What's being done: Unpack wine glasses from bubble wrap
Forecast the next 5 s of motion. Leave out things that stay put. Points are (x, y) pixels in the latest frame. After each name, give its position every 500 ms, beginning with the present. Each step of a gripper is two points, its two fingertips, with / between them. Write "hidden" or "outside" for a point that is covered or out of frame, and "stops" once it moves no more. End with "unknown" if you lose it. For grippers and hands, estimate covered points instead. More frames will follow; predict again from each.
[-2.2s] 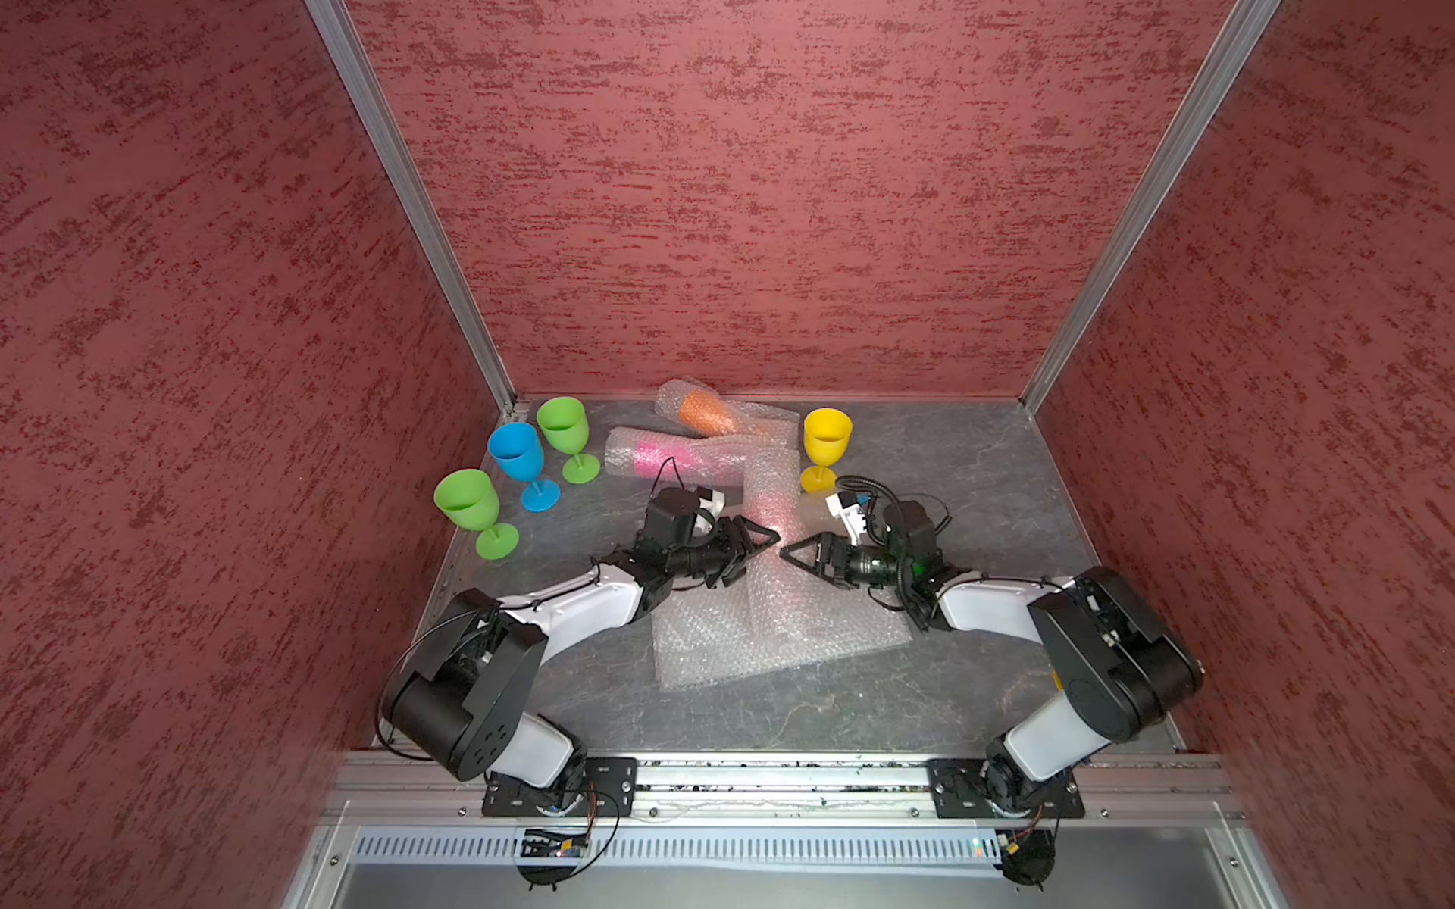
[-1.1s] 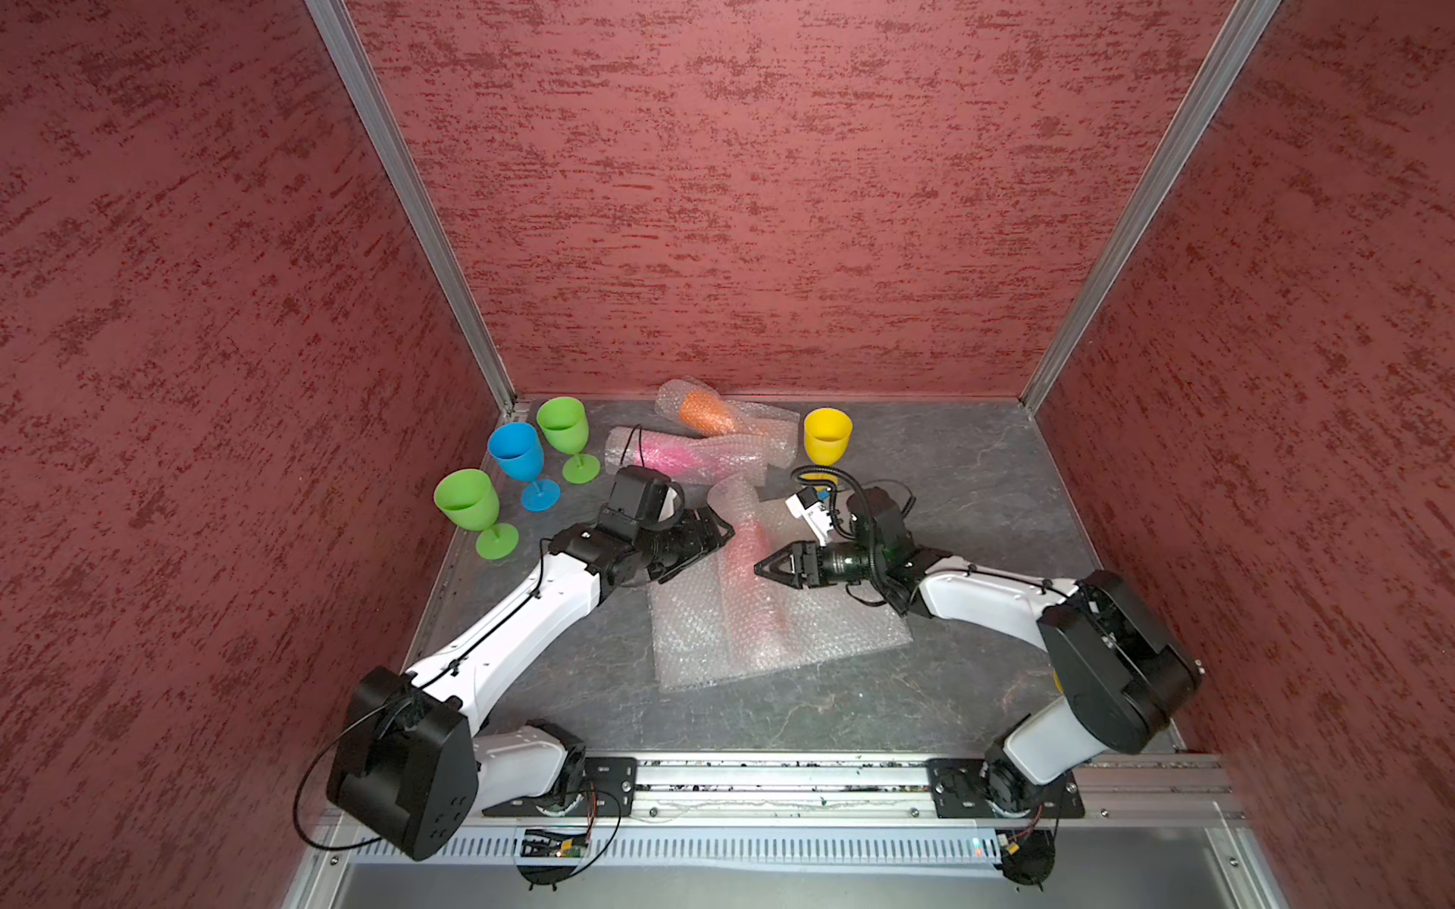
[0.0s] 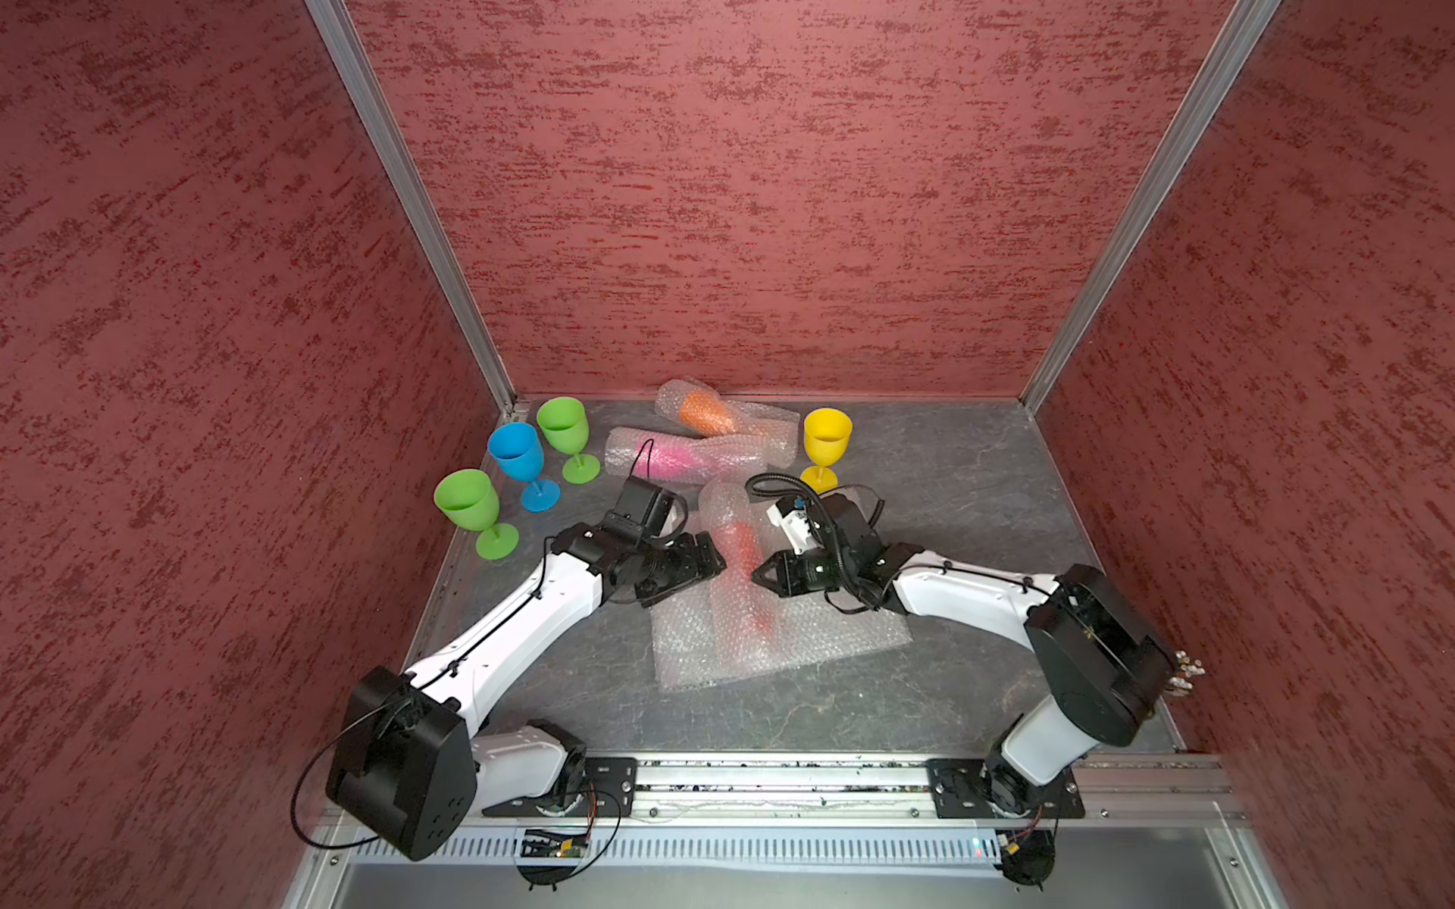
robot's left gripper: (680, 586)/(725, 566) (688, 587)/(728, 568) (698, 588)/(729, 574) (707, 581)/(723, 574) (706, 581)/(721, 574) (703, 585)/(723, 577) (711, 578)/(737, 572) (708, 575)/(709, 575) (698, 571)/(699, 571) (686, 575)/(687, 574) (686, 577)/(687, 577)
robot's right gripper: (750, 579)/(754, 578) (723, 589)/(727, 587) (718, 597)/(723, 596) (726, 589)/(740, 584) (734, 581)/(755, 576) (741, 579)/(742, 579) (737, 581)/(738, 580) (739, 579)/(740, 578) (762, 563)/(763, 563) (792, 568)/(793, 568) (797, 567)/(797, 567)

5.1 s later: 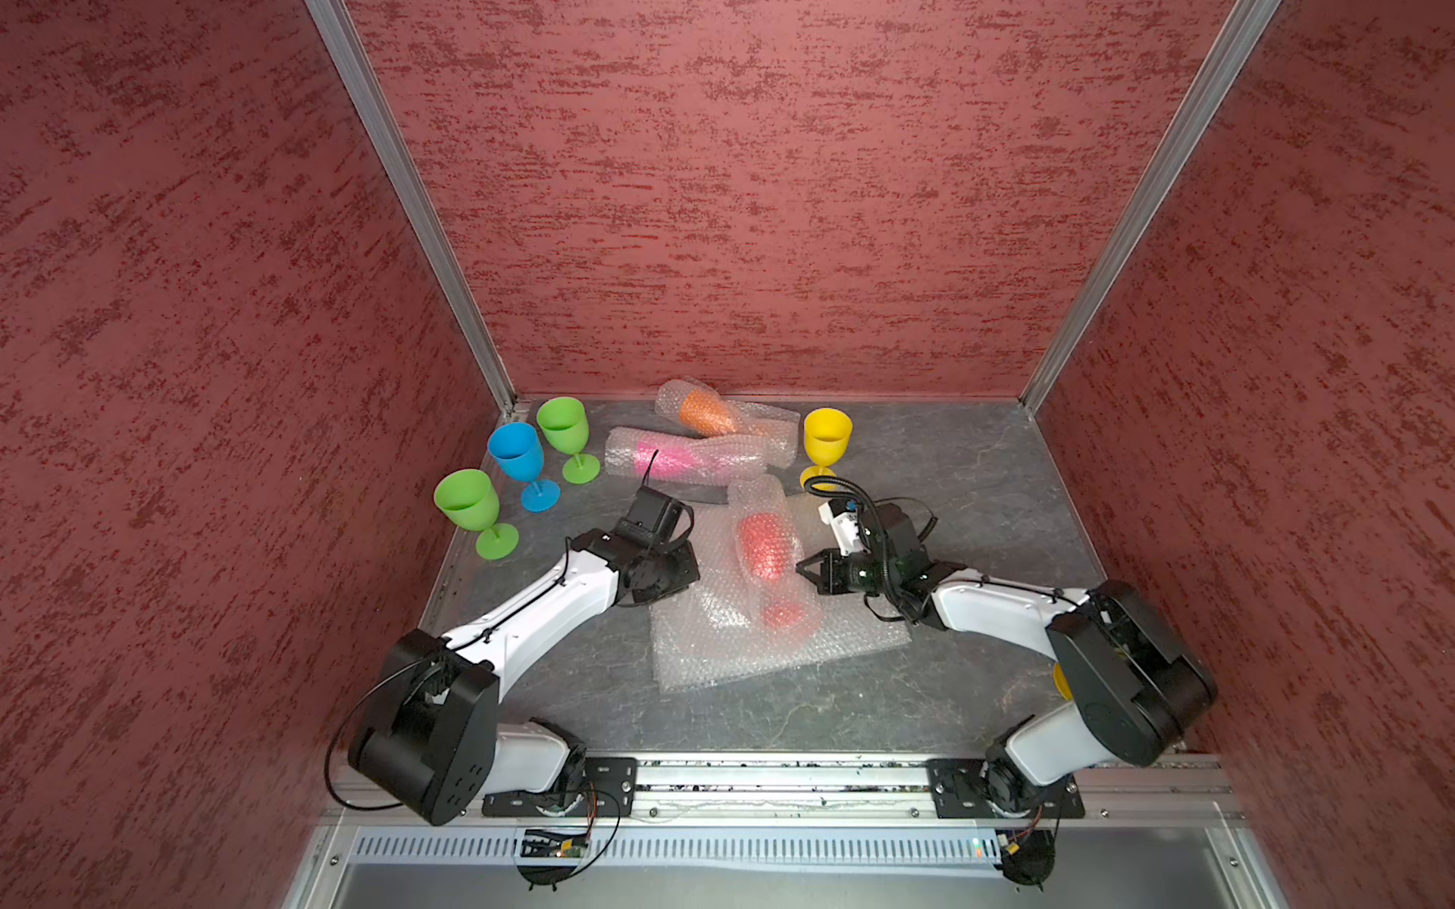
red wine glass: (768, 561) (755, 559) (754, 561) (753, 563) (769, 558) (778, 555) (773, 559) (764, 564) (787, 568) (801, 572) (803, 573)
bubble wrap sheet of the red glass: (753, 568) (745, 568) (747, 570) (750, 577) (756, 581) (766, 578) (768, 578) (768, 579) (778, 587) stops
robot's left gripper: (686, 577)/(687, 577) (673, 580)/(674, 580) (668, 588)/(669, 588) (670, 591)/(671, 591) (666, 588)/(667, 587) (667, 588)/(667, 588) (664, 586)/(665, 586) (661, 593)/(662, 593) (658, 618)/(667, 614) (643, 602)/(682, 586) (629, 555)/(675, 544)
robot's right gripper: (797, 567)/(798, 567) (788, 561)/(789, 561) (792, 540)/(819, 538) (741, 556)/(776, 543) (778, 556)/(810, 545) (844, 553)/(854, 553) (853, 544)/(854, 544) (862, 554)/(863, 554) (871, 577)/(872, 577) (874, 589)/(905, 599) (800, 528)/(850, 527)

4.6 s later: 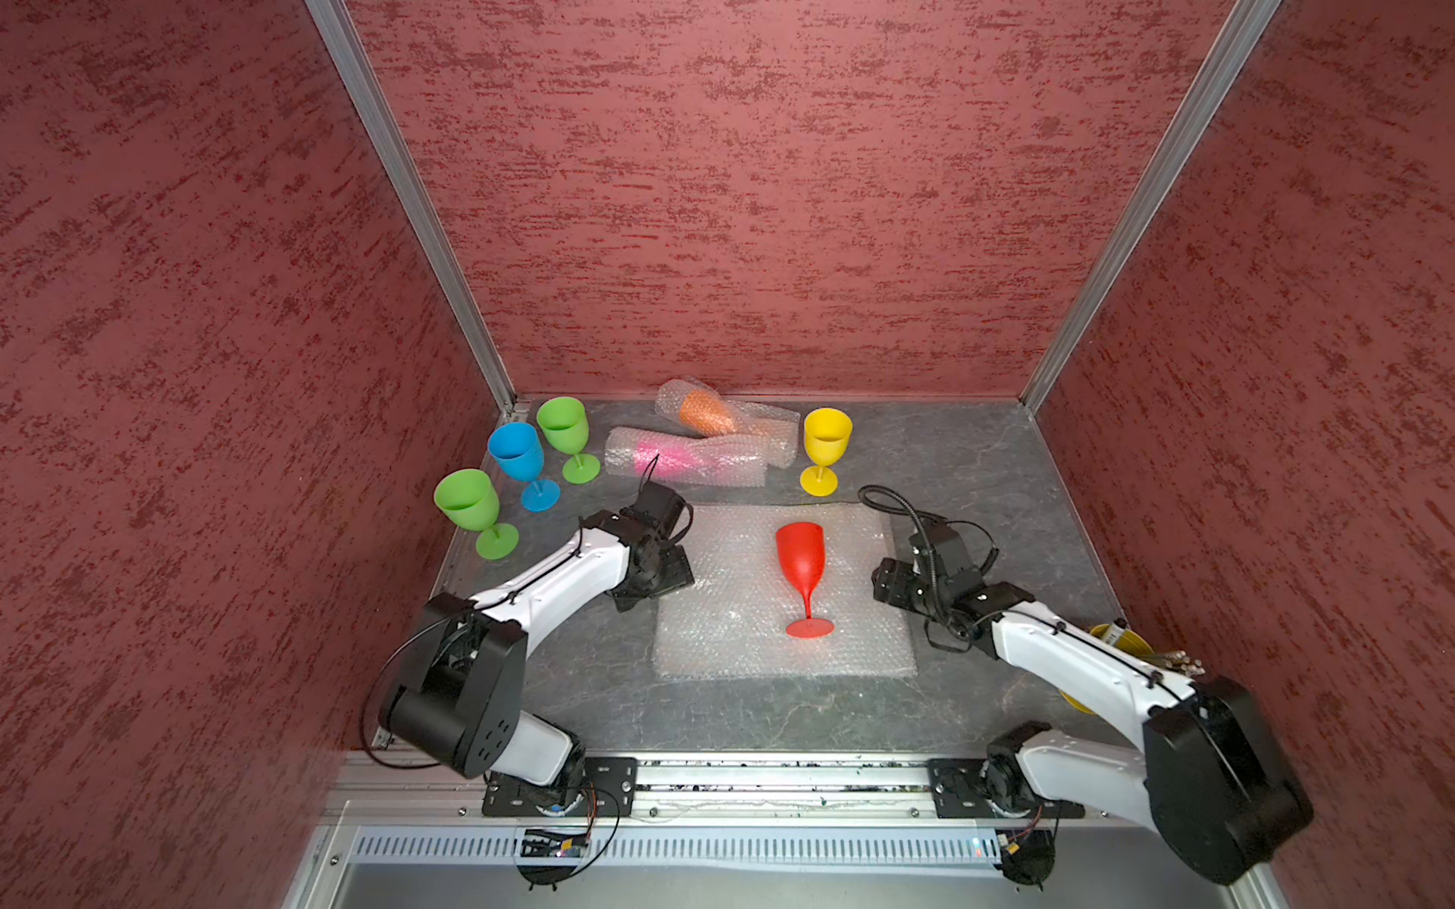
red wine glass: (803, 573) (803, 573) (803, 573) (807, 575) (821, 557) (882, 516) (887, 482) (890, 451) stops
robot's left gripper: (638, 596)/(681, 580) (632, 556)/(677, 545) (632, 552)/(676, 541) stops
robot's right gripper: (873, 575)/(914, 587) (782, 535)/(831, 531) (774, 563)/(823, 553) (778, 558)/(819, 547) (784, 522)/(821, 514) (861, 480)/(902, 472) (901, 436)/(942, 436) (892, 412)/(933, 410) (870, 420)/(910, 414) (865, 418)/(912, 411) (896, 367)/(952, 361)

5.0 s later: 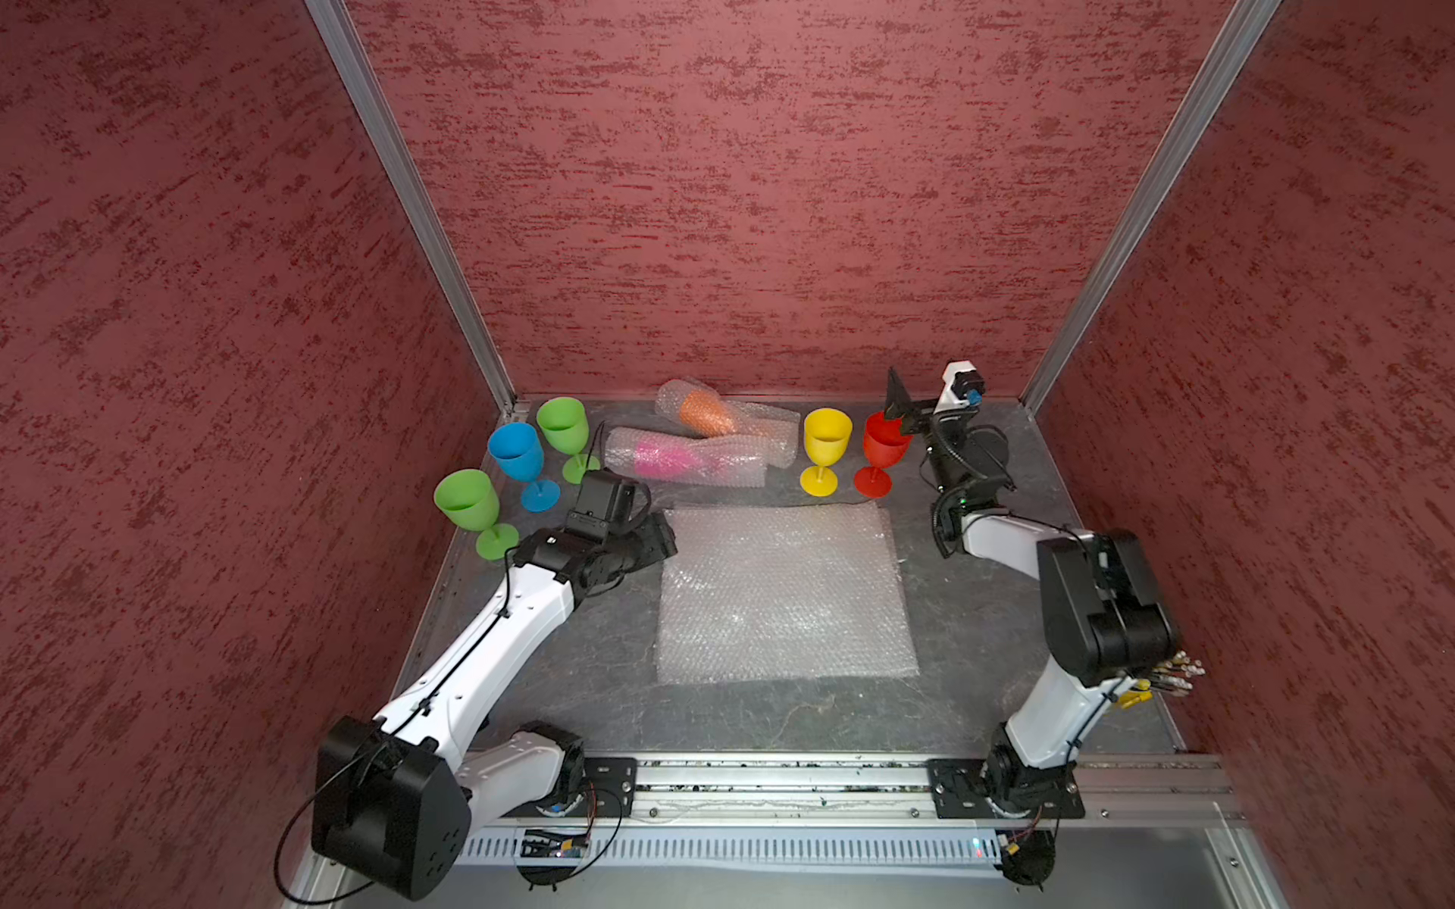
pink wine glass: (677, 459) (677, 459) (684, 459) (685, 459) (687, 458) (691, 466) (677, 434) (702, 457) (735, 537) (750, 559) (762, 566)
bubble wrap sheet of the pink glass: (687, 459) (687, 459) (693, 459) (694, 459) (696, 458) (700, 466) (689, 436) (716, 464) (740, 538) (754, 558) (764, 568)
robot's left gripper: (630, 552)/(672, 534) (634, 524)/(679, 487) (638, 492)/(662, 446) (641, 482)/(660, 437) (652, 474)/(669, 431) (656, 475)/(671, 441) (633, 445)/(646, 409) (645, 431)/(675, 400) (710, 496)/(747, 489) (733, 514)/(769, 511) (745, 536)/(786, 532)
robot's right gripper: (896, 367)/(952, 362) (892, 378)/(955, 380) (858, 459)/(910, 466) (837, 505)/(883, 509) (826, 515)/(870, 518) (824, 515)/(867, 519) (836, 504)/(882, 507) (843, 495)/(888, 489) (791, 504)/(816, 488) (760, 555)/(782, 538) (780, 573)/(782, 572)

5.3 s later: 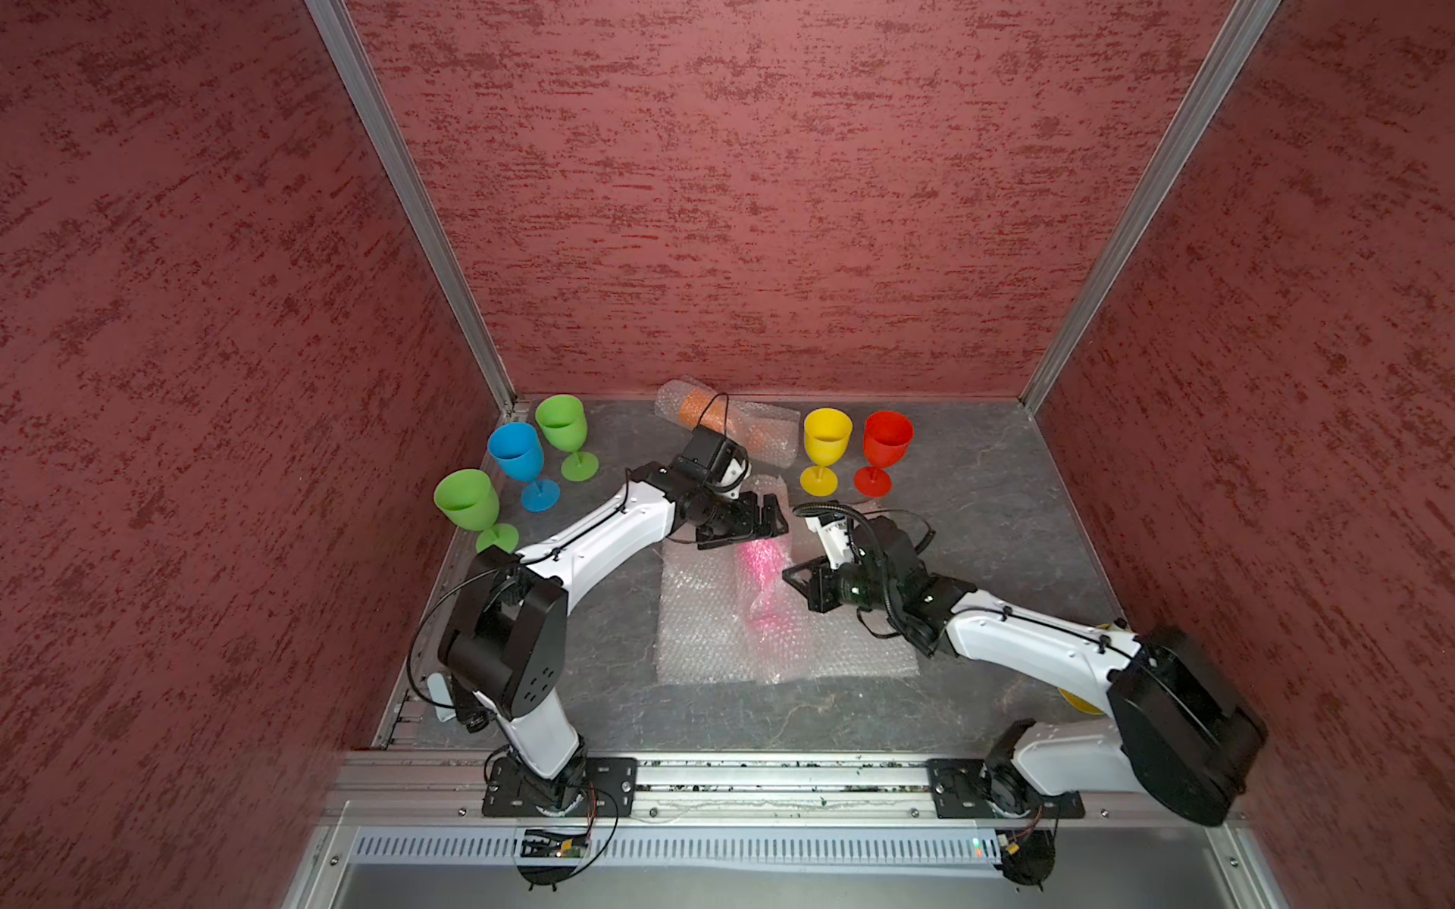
pink wine glass: (766, 566) (775, 566) (780, 564) (781, 564) (782, 564) (777, 553) (781, 548) (798, 554) stops
bubble wrap sheet of the pink glass: (768, 573) (775, 575) (780, 575) (781, 575) (782, 575) (786, 562) (794, 555) (809, 562) (818, 568) stops
robot's left gripper: (738, 537)/(786, 529) (715, 533)/(762, 519) (745, 566)/(785, 560) (763, 573)/(779, 570) (768, 570)/(769, 569) (761, 561)/(762, 561) (759, 567)/(759, 567) (783, 575)/(784, 575) (782, 572)/(783, 572) (769, 582)/(787, 581) (745, 559)/(783, 556)
robot's right gripper: (783, 575)/(785, 574) (781, 574)/(799, 571) (793, 561)/(800, 560) (799, 562)/(800, 562) (815, 558)/(816, 558) (834, 548)/(835, 548) (850, 543)/(851, 543) (875, 554)/(876, 554) (879, 561)/(880, 561) (875, 566)/(881, 567) (889, 542)/(891, 542)

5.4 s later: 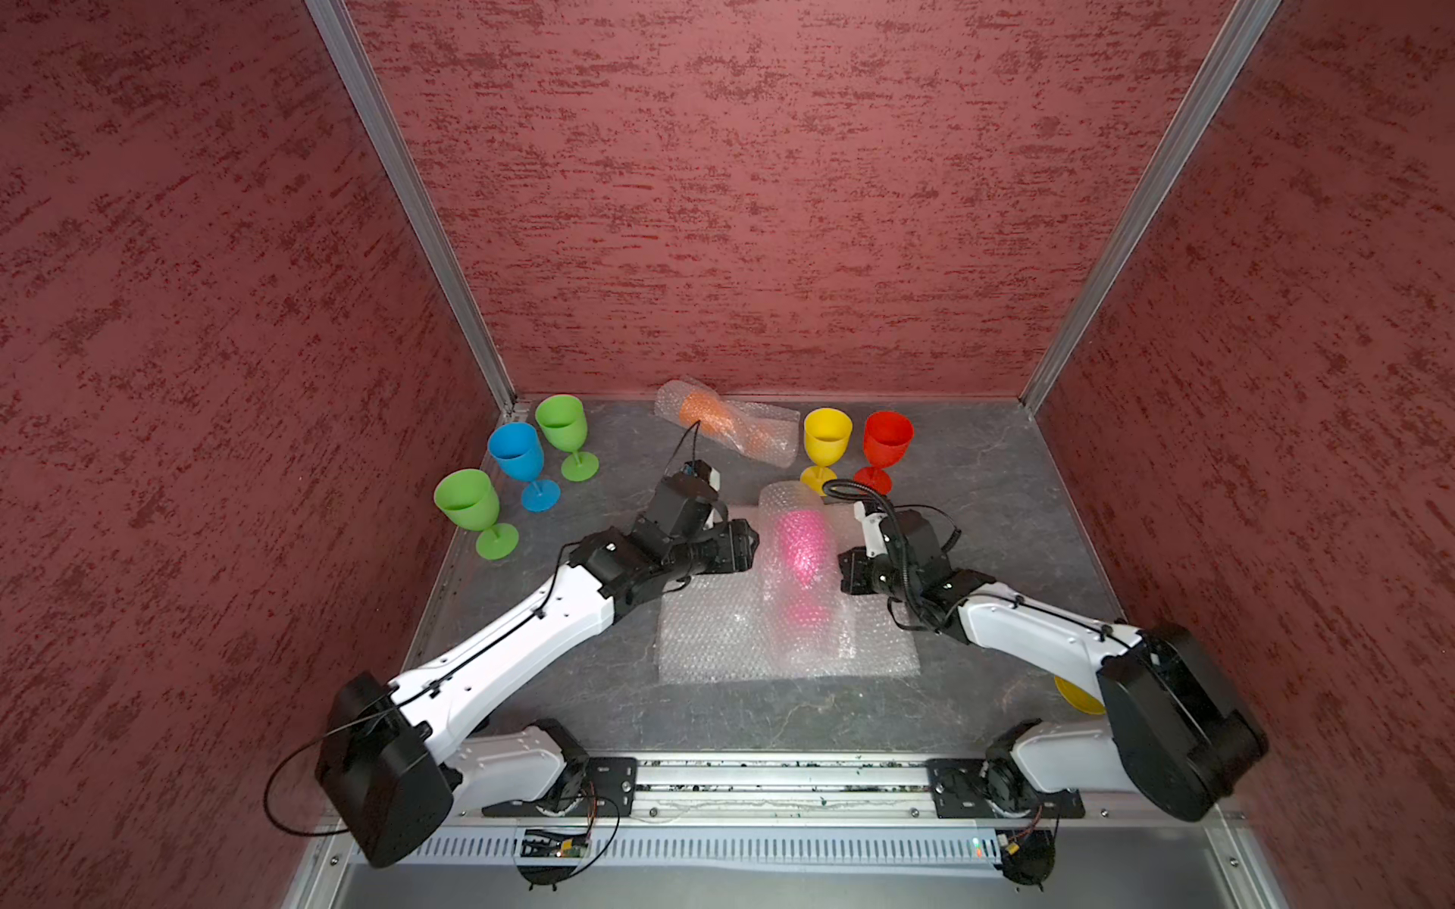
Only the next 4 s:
pink wine glass: (803, 559) (796, 559) (796, 559) (796, 559) (796, 559) (796, 559) (793, 557) (813, 532) (870, 501)
robot's left gripper: (716, 542)/(757, 539) (673, 531)/(713, 520) (688, 589)/(725, 575) (676, 596)/(713, 574) (670, 542)/(712, 529) (661, 544)/(703, 540) (657, 536)/(699, 532) stops
robot's right gripper: (833, 561)/(833, 561) (710, 548)/(718, 545) (809, 529)/(821, 529) (856, 560)/(871, 563) (820, 491)/(865, 499) (768, 515)/(820, 519) (770, 540)/(815, 540) (774, 504)/(813, 505) (856, 462)/(899, 461)

